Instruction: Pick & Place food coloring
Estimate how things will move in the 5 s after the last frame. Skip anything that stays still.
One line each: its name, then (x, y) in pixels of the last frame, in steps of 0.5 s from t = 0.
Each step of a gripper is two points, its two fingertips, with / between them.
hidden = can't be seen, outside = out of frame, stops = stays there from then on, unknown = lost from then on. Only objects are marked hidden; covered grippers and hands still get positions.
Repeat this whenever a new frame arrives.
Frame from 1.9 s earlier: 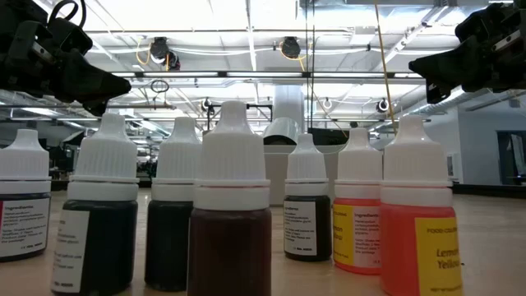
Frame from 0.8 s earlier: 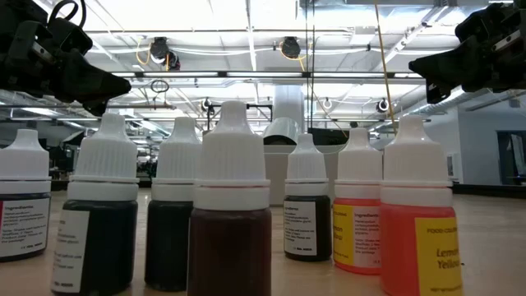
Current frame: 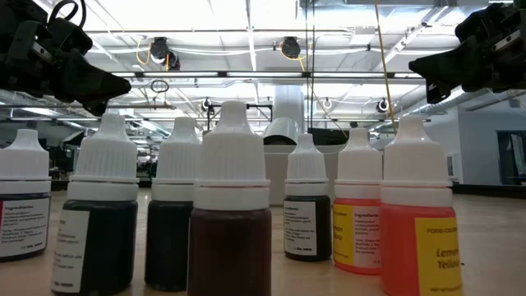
robot's left gripper: (132, 88)/(130, 85) (132, 88)/(130, 85) (133, 80)/(131, 77) (134, 75)/(131, 72) (132, 91)/(129, 88) (143, 119)/(142, 118) (148, 118)/(148, 118) (154, 112)/(154, 112) (182, 112)/(183, 112) stops
robot's right gripper: (411, 72)/(411, 72) (411, 72)/(411, 72) (411, 72)/(411, 72) (411, 72)/(411, 72) (412, 78)/(412, 78) (412, 79)/(412, 79) (412, 79)/(412, 79) (412, 76)/(412, 76) (420, 34)/(420, 34) (404, 19)/(404, 19) outside

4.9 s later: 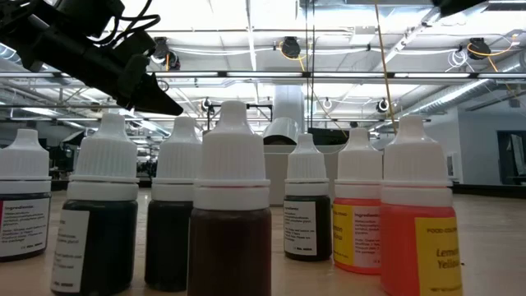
robot's left gripper: (185, 112)/(186, 112) (185, 112)/(186, 112) (186, 112)/(186, 112) (190, 94)/(191, 92) (193, 62)/(193, 60) (189, 79)/(189, 77) (186, 84)/(185, 82) stops

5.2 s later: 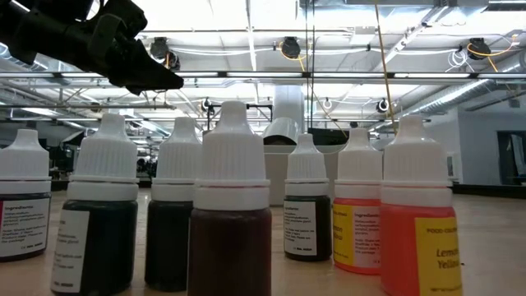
dark food coloring bottle: hidden (299, 24) (262, 94) hidden hidden hidden hidden hidden hidden hidden hidden
robot's left gripper: (186, 83)/(185, 82) (185, 85)/(185, 83) (184, 88)/(183, 87) (185, 86)/(184, 85) (185, 85)/(184, 84) (185, 85)/(184, 84) (184, 87)/(184, 86) (179, 93)/(178, 91) (180, 77)/(179, 74) (185, 60)/(184, 58) (236, 1)/outside
robot's right gripper: outside outside (264, 89)/(264, 92) (252, 121)/(253, 122) (247, 139)/(248, 139) (242, 117)/(245, 118) (283, 28)/(280, 41) outside (418, 15)/(418, 15) (452, 4)/(452, 4) (452, 7)/(452, 7)

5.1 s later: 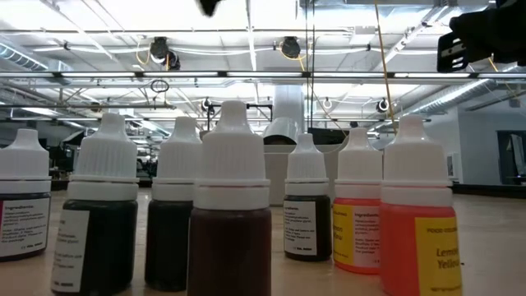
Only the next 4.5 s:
purple food coloring bottle: hidden hidden hidden hidden hidden hidden (521, 107) (347, 7) (265, 12) (259, 39)
robot's left gripper: outside outside (504, 8)/outside outside outside outside outside outside outside (261, 24)/(266, 15)

